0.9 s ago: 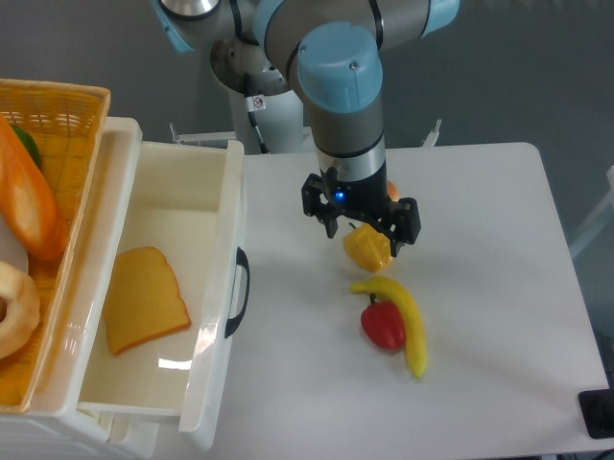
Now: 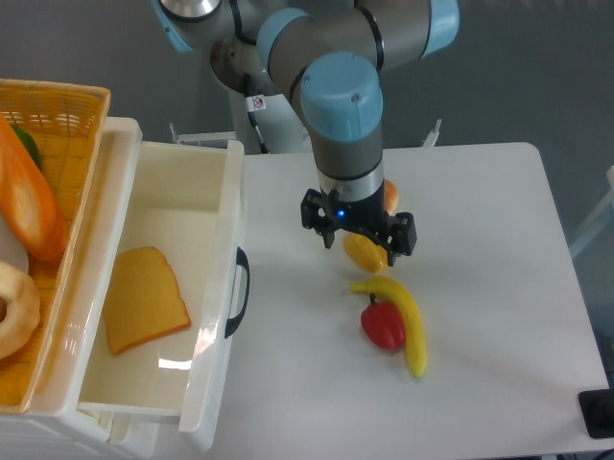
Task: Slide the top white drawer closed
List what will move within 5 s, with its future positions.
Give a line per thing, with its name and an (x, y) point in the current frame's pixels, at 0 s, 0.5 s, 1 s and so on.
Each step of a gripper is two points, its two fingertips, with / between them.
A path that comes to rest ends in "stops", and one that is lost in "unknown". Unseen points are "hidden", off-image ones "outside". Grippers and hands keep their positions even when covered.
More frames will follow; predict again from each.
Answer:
white drawer with black handle: (167, 289) (167, 289) (167, 289) (167, 289) (167, 289) (167, 289) (165, 289) (157, 288) (143, 287) (114, 284) (98, 282)
slice of bread: (143, 300) (143, 300) (143, 300) (143, 300) (143, 300) (143, 300) (142, 300) (133, 299) (118, 298) (86, 294) hidden
gripper: (391, 258)/(333, 241) (375, 275)/(319, 264) (364, 289)/(308, 285) (347, 301)/(292, 296) (332, 306)/(278, 300) (323, 309)/(268, 302) (319, 311)/(264, 304) (317, 310)/(262, 302) (297, 312)/(241, 302) (270, 311)/(214, 298) (253, 312)/(197, 297)

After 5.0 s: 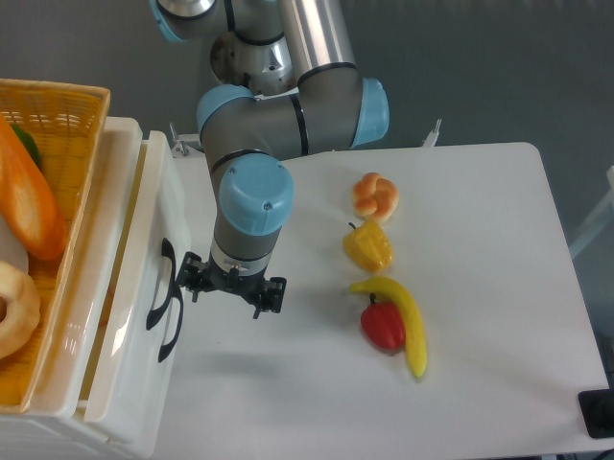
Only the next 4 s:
gripper: (253, 312)/(197, 297) (246, 313)/(190, 297) (244, 313)/(189, 297) (242, 314)/(186, 298) (249, 314)/(193, 298) (335, 310)/(280, 290) (412, 285)/(360, 254) (465, 233)/(415, 200) (488, 184)/(445, 147)

